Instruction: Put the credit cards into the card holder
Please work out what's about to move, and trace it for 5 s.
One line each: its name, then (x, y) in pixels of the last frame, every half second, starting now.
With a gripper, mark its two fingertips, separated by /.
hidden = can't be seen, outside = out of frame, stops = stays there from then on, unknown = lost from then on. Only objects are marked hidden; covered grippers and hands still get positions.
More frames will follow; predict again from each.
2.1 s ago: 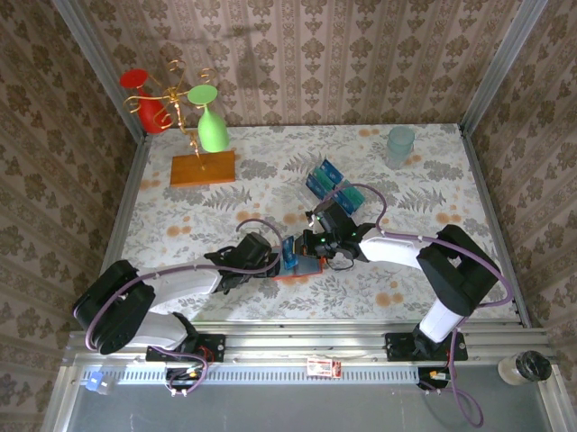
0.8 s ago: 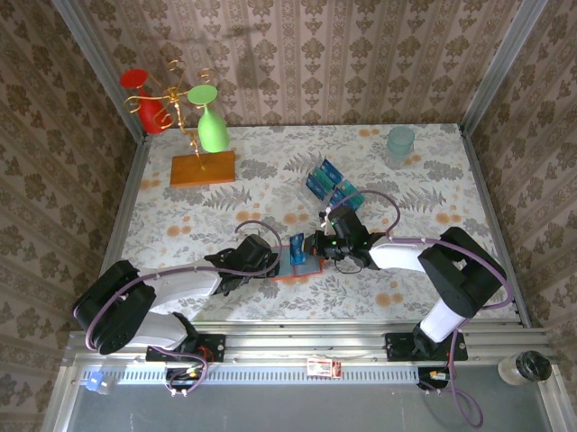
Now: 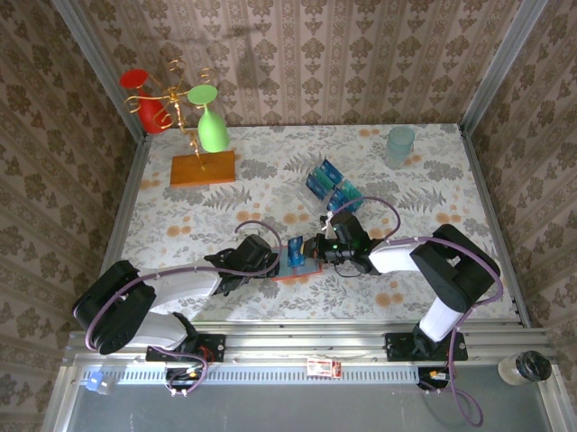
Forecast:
blue credit card: (296, 251) (296, 254) (297, 257) (298, 259) (295, 261) (291, 263) (290, 263) (286, 264) (283, 264) (280, 265) (276, 265)
robot's right gripper: (302, 250)/(302, 250) (303, 253)/(303, 253) (303, 257)/(303, 257) (305, 260)/(305, 260) (302, 259)/(302, 259) (295, 260)/(303, 261) (297, 252)/(301, 252) (291, 262)/(294, 261) (284, 262)/(287, 262) (287, 257)/(290, 256) (285, 261)/(286, 261)

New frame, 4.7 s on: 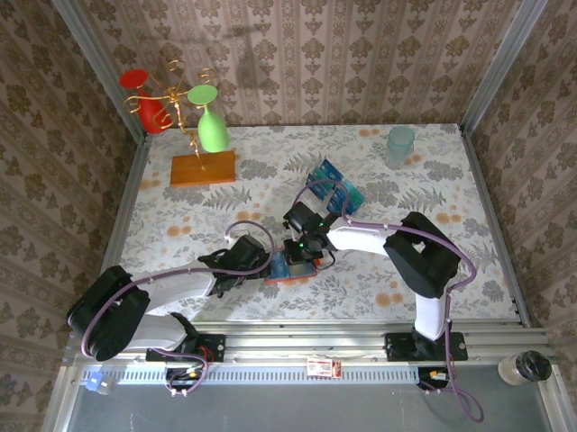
blue credit card: (279, 265) (274, 266) (273, 266) (274, 266) (273, 266) (271, 267) stops
robot's left gripper: (231, 262)/(262, 260) (231, 262)/(262, 260) (225, 264)/(256, 260) (224, 266)/(254, 262) (224, 265)/(255, 262) (224, 265)/(254, 262) (223, 264)/(254, 260) (222, 266)/(253, 261) (222, 266)/(253, 261) (222, 265)/(252, 261) (218, 264)/(248, 258)
robot's right gripper: (289, 260)/(290, 260) (284, 262)/(285, 262) (284, 262)/(285, 262) (286, 260)/(287, 260) (281, 260)/(282, 260) (276, 263)/(277, 263) (276, 262)/(277, 262) (280, 260)/(281, 260) (281, 267)/(282, 266) (277, 270)/(278, 270) (277, 269)/(278, 269)

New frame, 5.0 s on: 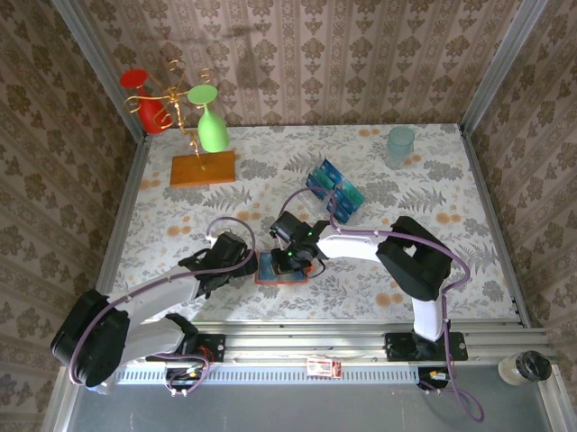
robot's left gripper: (218, 264)/(249, 258) (223, 255)/(254, 250) (250, 250)/(281, 250) (255, 256)/(286, 258) (253, 262)/(283, 264) (252, 262)/(277, 263) (252, 262)/(276, 263) (252, 262)/(276, 263) (245, 262)/(274, 263) (222, 257)/(252, 253) (208, 266)/(238, 258)
robot's right gripper: (277, 270)/(278, 269) (280, 256)/(281, 256) (299, 255)/(300, 255) (299, 256)/(300, 256) (294, 258)/(295, 258) (291, 257)/(293, 257) (289, 255)/(298, 255) (287, 257)/(295, 258) (283, 256)/(294, 258) (260, 246)/(279, 249) (246, 250)/(266, 254)

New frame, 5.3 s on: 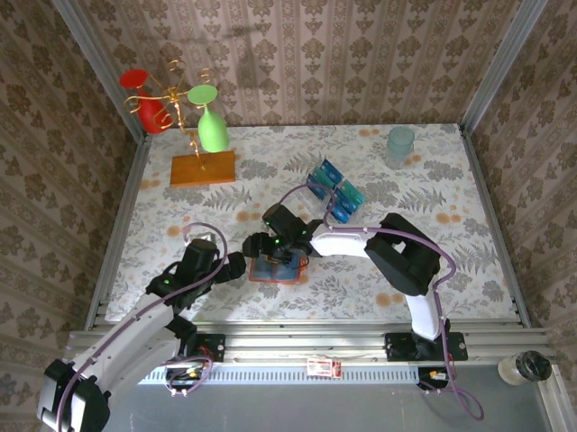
orange card holder: (276, 266) (279, 266) (279, 266) (280, 266) (284, 264) (293, 261) stops
blue credit card: (263, 266) (266, 266) (267, 265) (267, 265) (270, 263) (279, 260) stops
robot's left gripper: (209, 267)/(239, 259) (213, 265)/(242, 258) (229, 252)/(259, 248) (234, 251)/(264, 249) (239, 252)/(269, 251) (243, 245)/(273, 244) (244, 245)/(273, 243) stops
robot's right gripper: (246, 254)/(265, 258) (249, 252)/(268, 257) (278, 245)/(297, 248) (303, 259)/(321, 257) (318, 257)/(318, 257) (326, 254)/(335, 254) (337, 199)/(353, 199) (334, 204)/(343, 202) (336, 208)/(344, 205) (336, 209)/(341, 207) (336, 206)/(336, 206)

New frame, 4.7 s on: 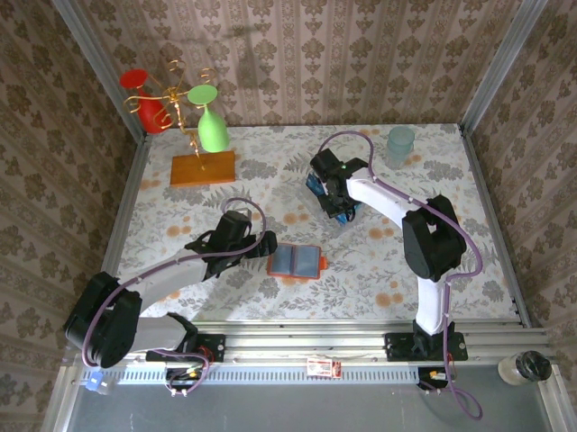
blue credit card: (337, 212) (332, 210) (316, 215) (293, 243) (289, 247) (286, 250) (286, 250) (295, 240) (301, 249) stops
robot's left gripper: (242, 242)/(271, 239) (243, 243)/(271, 240) (242, 245)/(271, 242) (236, 250)/(266, 249) (236, 252)/(267, 252) (241, 254)/(271, 256) stops
robot's right gripper: (336, 209)/(340, 208) (335, 205)/(335, 205) (319, 212)/(319, 212) (295, 240)/(295, 240) (292, 247)/(292, 247) (290, 247)/(290, 247) (290, 247)/(290, 247) (300, 238)/(300, 238) (306, 247)/(306, 247) stops

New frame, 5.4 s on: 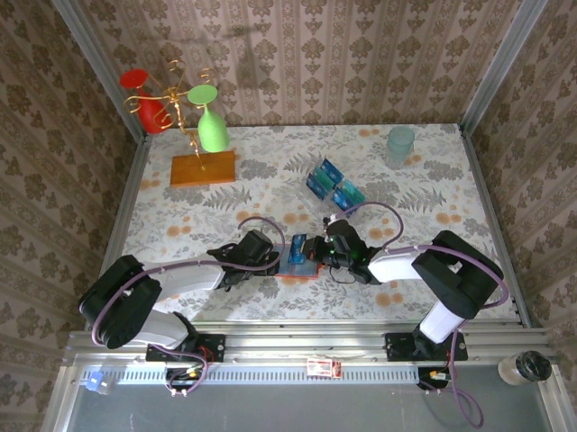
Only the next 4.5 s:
blue credit card: (298, 249) (298, 252) (299, 255) (299, 257) (298, 259) (297, 259) (296, 260) (296, 261) (293, 261) (288, 261)
robot's right gripper: (303, 247)/(303, 247) (305, 250)/(305, 250) (302, 254)/(302, 254) (306, 258)/(306, 258) (306, 258)/(306, 258) (304, 259)/(304, 259) (303, 259)/(303, 259) (303, 261)/(303, 261) (301, 262)/(301, 262) (291, 260)/(295, 262)

